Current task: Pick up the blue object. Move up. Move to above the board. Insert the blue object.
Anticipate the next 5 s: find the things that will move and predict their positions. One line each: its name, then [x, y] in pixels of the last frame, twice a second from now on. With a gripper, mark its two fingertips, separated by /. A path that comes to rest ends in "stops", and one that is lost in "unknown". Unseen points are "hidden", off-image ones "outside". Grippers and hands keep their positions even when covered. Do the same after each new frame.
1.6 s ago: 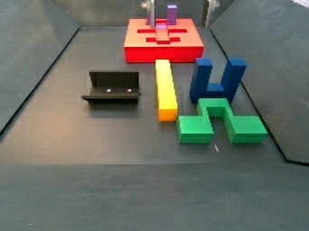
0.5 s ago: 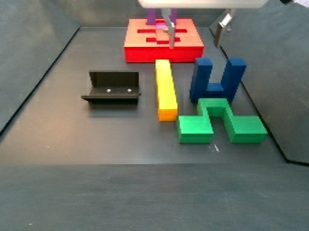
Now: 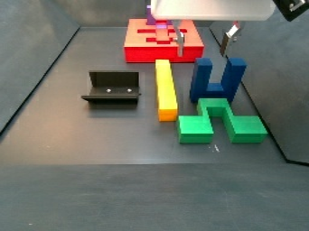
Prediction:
blue U-shaped block: [217, 81] [217, 81] [217, 81] [218, 81] [219, 79] [219, 76] [221, 68] [234, 31] [243, 4] hidden hidden
gripper: [180, 53]/[220, 54] [182, 63]/[221, 63] [183, 72]/[220, 72] [193, 72]/[209, 72] [193, 71]/[210, 71] [193, 70]/[210, 70] [194, 66]/[211, 66] [202, 23]/[222, 23] outside outside outside

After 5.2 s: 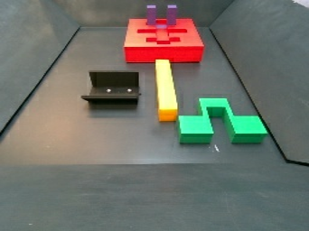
blue U-shaped block: hidden hidden hidden [156, 9] [159, 18] [160, 20] [164, 21] stops
gripper: outside outside outside outside [138, 10]/[152, 10] [139, 11]/[152, 11] [143, 12]/[156, 12] [144, 13]/[157, 13] [143, 13]/[156, 13] [143, 13]/[156, 13] [143, 15]/[157, 15]

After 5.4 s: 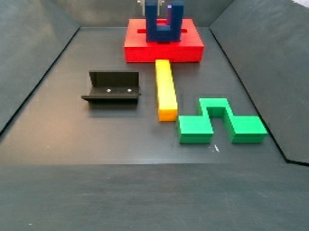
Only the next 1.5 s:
blue U-shaped block: [164, 23] [164, 27] [164, 32] [164, 37]
gripper: [143, 14]/[156, 14] [144, 17]/[157, 17] [145, 23]/[157, 23] [145, 29]/[157, 29]

